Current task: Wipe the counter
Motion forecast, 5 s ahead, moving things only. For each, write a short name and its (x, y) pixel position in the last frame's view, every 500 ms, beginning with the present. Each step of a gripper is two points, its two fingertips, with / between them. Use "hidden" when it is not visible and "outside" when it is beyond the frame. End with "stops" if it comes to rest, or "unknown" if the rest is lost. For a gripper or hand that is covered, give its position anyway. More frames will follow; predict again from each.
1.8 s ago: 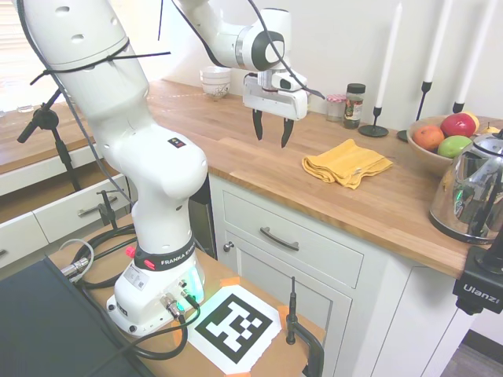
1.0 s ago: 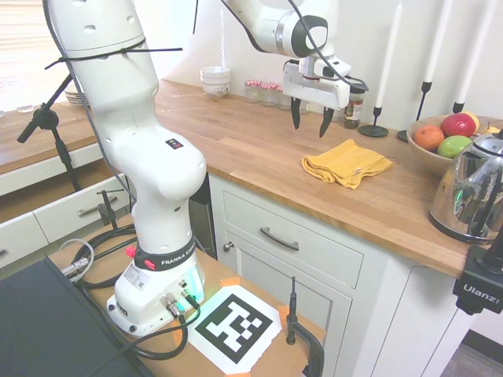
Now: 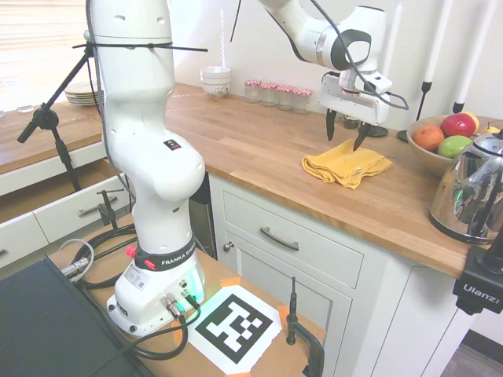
gripper: (355, 147)/(333, 137) (357, 151)/(335, 141) (358, 153)/(337, 142) (357, 155)/(338, 146) (352, 152)/(342, 148) (347, 150)/(346, 149) (351, 140)/(351, 140) (351, 140)/(351, 140) (352, 141)/(352, 141) (354, 142)/(350, 140) (357, 144)/(347, 139)

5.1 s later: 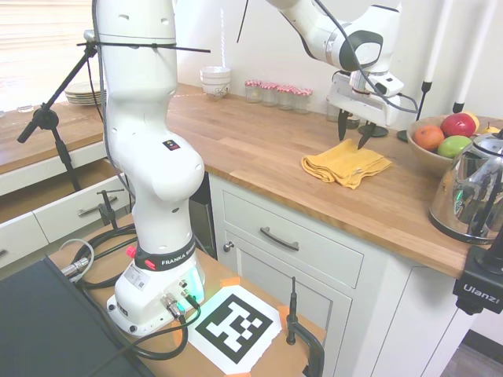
yellow towel: (347, 163) (347, 163) (347, 163) (347, 163) (347, 163) (347, 163) (346, 163) (345, 162) (343, 162) (329, 155) (302, 145)
gripper: (359, 145)/(345, 138) (363, 147)/(341, 136) (362, 154)/(340, 142) (361, 164)/(340, 153) (361, 166)/(340, 155) (361, 166)/(340, 154) (358, 165)/(344, 157) (353, 162)/(347, 158) (348, 159)/(346, 158) (332, 151)/(331, 150) (306, 141)/(305, 141)

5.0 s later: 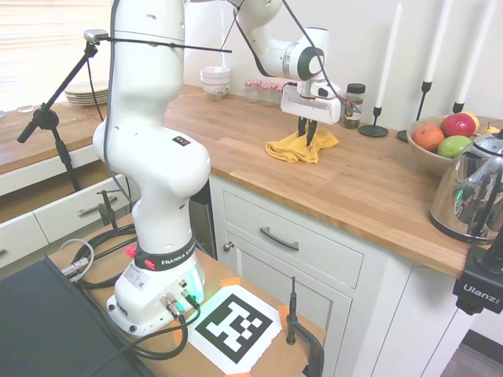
yellow towel: (302, 145) (273, 137) (254, 133) (240, 130) (242, 130) (256, 132) (290, 138) (319, 146) (340, 154) (348, 158) (349, 159)
gripper: (306, 141)/(305, 141) (278, 134)/(277, 133) (259, 129)/(258, 129) (246, 127)/(244, 127) (243, 126)/(242, 126) (266, 129)/(265, 128) (298, 135)/(296, 135) (326, 143)/(325, 143) (347, 152)/(346, 151) (355, 155)/(354, 155) (355, 155)/(353, 155)

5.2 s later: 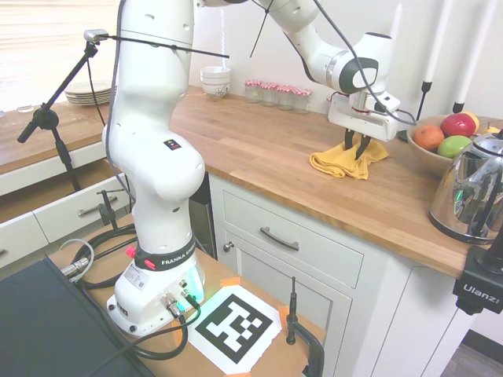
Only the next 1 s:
gripper: (357, 157)/(351, 154) (360, 158)/(345, 152) (363, 158)/(342, 149)

